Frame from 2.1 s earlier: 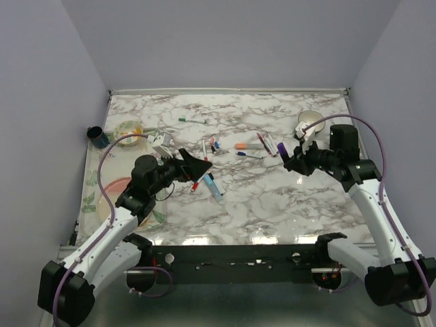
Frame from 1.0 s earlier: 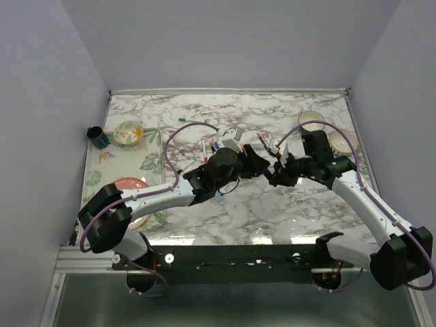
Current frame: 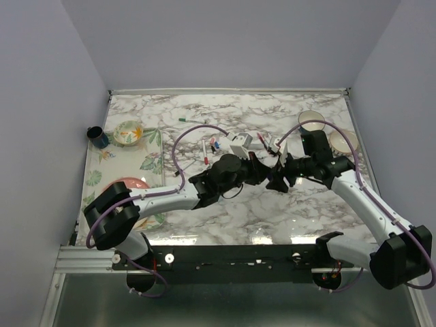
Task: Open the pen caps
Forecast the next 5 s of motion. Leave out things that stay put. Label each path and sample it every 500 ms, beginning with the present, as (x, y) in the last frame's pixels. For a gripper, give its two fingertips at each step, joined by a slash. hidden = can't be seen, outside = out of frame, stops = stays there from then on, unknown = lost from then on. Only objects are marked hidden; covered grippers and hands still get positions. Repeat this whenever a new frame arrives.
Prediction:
black highlighter body with purple tip: (272, 178) (269, 176) (272, 174) (275, 172) (275, 172) (273, 166) (269, 150) (270, 150) (271, 153) stops
purple highlighter cap: hidden (249, 163) (234, 155) (218, 147) hidden (217, 147) stops
robot's left gripper: (271, 170)/(272, 170) (255, 162)/(255, 162) (211, 143)/(211, 143) (217, 149)/(217, 149) (215, 147)/(219, 145) (208, 144)/(221, 141) (187, 122)/(207, 123) (166, 155)/(187, 159) stops
robot's right gripper: (266, 186)/(270, 174) (261, 181)/(262, 176) (269, 181)/(271, 176) (271, 179)/(273, 174) (271, 178)/(274, 174) (272, 177)/(275, 173) (264, 152)/(268, 149) (264, 155)/(268, 152) (265, 157)/(269, 154) (268, 156)/(274, 153) (270, 149)/(275, 144)

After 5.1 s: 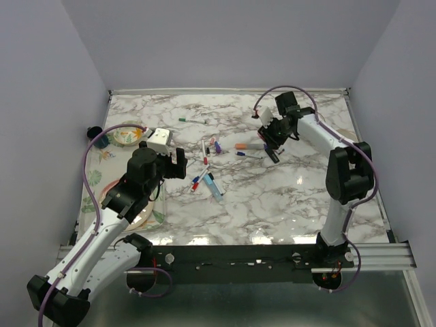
grey highlighter body with orange tip: (253, 146) (253, 146) (253, 146) (253, 146) (253, 147) (254, 150) (254, 158) (255, 167) (258, 174) (260, 178) (260, 178)
orange highlighter cap: (240, 146) (240, 146) (240, 146) (240, 146) (241, 147) (242, 149) (243, 154) (244, 160) (247, 167) (250, 171) (250, 169)
robot's left gripper: (164, 154)/(186, 159) (163, 154)/(185, 158) (162, 154)/(184, 158) (162, 154)/(183, 158) (162, 154)/(184, 158) (162, 154)/(184, 158) (168, 154)/(190, 159) (192, 161)/(207, 163) (227, 172)/(241, 172) (243, 167)/(253, 164) (251, 164)/(251, 164)
robot's right gripper: (268, 148)/(272, 143) (262, 146)/(261, 136) (257, 150)/(255, 139) (256, 151)/(254, 141) (255, 152)/(254, 144) (254, 150)/(254, 147) (252, 143)/(252, 139) (255, 164)/(256, 160) (260, 185)/(261, 181) (259, 182)/(260, 179) (260, 181)/(261, 178)

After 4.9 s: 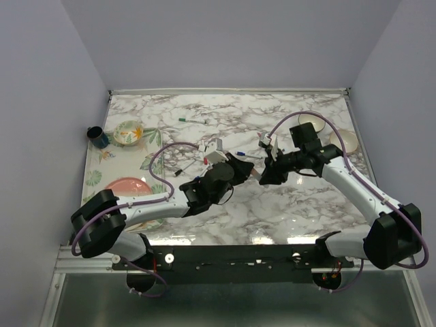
orange highlighter cap: (250, 170) (252, 169) (253, 168) (233, 153) (200, 129) hidden hidden hidden hidden hidden (215, 157)
robot's left gripper: (250, 165)/(251, 164) (256, 168)/(257, 168) (258, 166)/(259, 167) (251, 165)/(252, 166) (201, 127)/(202, 128) (198, 162)/(200, 161) (201, 165)/(203, 164) (208, 160)/(209, 160) (217, 150)/(219, 149) (214, 152)/(218, 152) (212, 152)/(218, 151)
robot's right gripper: (259, 182)/(260, 178) (256, 192)/(258, 174) (256, 198)/(253, 185) (251, 190)/(250, 189) (253, 198)/(253, 197) (261, 183)/(261, 181) (262, 182)/(262, 180) stops

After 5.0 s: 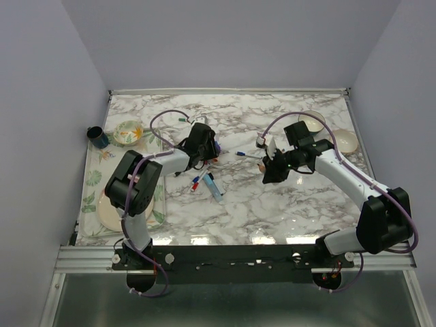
grey highlighter body with orange tip: (264, 172) (269, 163) (266, 154) stops
robot's left gripper: (212, 152)/(218, 151) (201, 131)/(214, 131) (167, 153)/(188, 158) (162, 155)/(183, 161) (161, 155)/(182, 160) (161, 155)/(182, 160) stops
robot's right gripper: (264, 180)/(264, 179) (270, 171)/(271, 170) (266, 158)/(267, 156) (268, 156)/(271, 155) (268, 157)/(273, 154) (269, 151)/(274, 147) (261, 150)/(263, 141) (255, 159)/(254, 149) (252, 163)/(252, 155) (251, 159)/(251, 159) (252, 167)/(252, 167)

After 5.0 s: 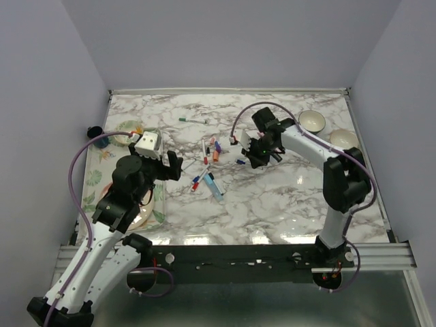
thin white pen body: (251, 164) (248, 178) (247, 181) (247, 182) (247, 182) (247, 182) (246, 181) (249, 182) (247, 182) (249, 182) (253, 182)
small blue pen cap: (240, 162) (238, 173) (237, 175) (236, 176) (237, 176) (237, 176) (237, 175) hidden hidden hidden hidden
robot's left gripper: (158, 152)/(181, 158) (186, 159)/(203, 161) (211, 171)/(224, 170) (216, 173)/(230, 169) (220, 170)/(235, 165) (230, 169)/(240, 166) (240, 168)/(240, 168) (246, 167)/(246, 167) (247, 167)/(247, 167) (218, 152)/(218, 152) (199, 154)/(199, 154)
robot's right gripper: (252, 167)/(252, 167) (250, 179)/(250, 179) (248, 182)/(248, 182) (248, 183)/(248, 183) (247, 183)/(247, 183) (247, 183)/(247, 183) (247, 181)/(247, 181) (246, 183)/(246, 180) (245, 182)/(245, 182) (240, 182)/(240, 182) (246, 184)/(246, 184)

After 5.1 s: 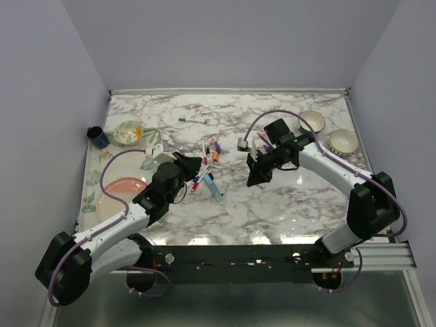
thin white pen body: (254, 182) (257, 179) (260, 178) (260, 177) (261, 176) (262, 175) (264, 174) (270, 169) (275, 163) (276, 157) (276, 151)
robot's left gripper: (200, 158)/(200, 158) (207, 167)/(208, 167) (218, 156)/(219, 155) (213, 150)/(213, 150) (209, 152)/(213, 151) (206, 152)/(214, 150) (201, 138)/(215, 136) (184, 132)/(205, 129) (169, 151)/(191, 153) (163, 153)/(186, 156) (163, 153)/(185, 156)
robot's right gripper: (247, 184)/(247, 184) (252, 180)/(252, 180) (254, 177)/(254, 177) (255, 177)/(255, 177) (255, 176)/(255, 176) (256, 176)/(256, 176) (258, 174)/(258, 174) (264, 169)/(264, 169) (270, 166)/(270, 166) (271, 158)/(271, 158) (272, 152)/(272, 152)

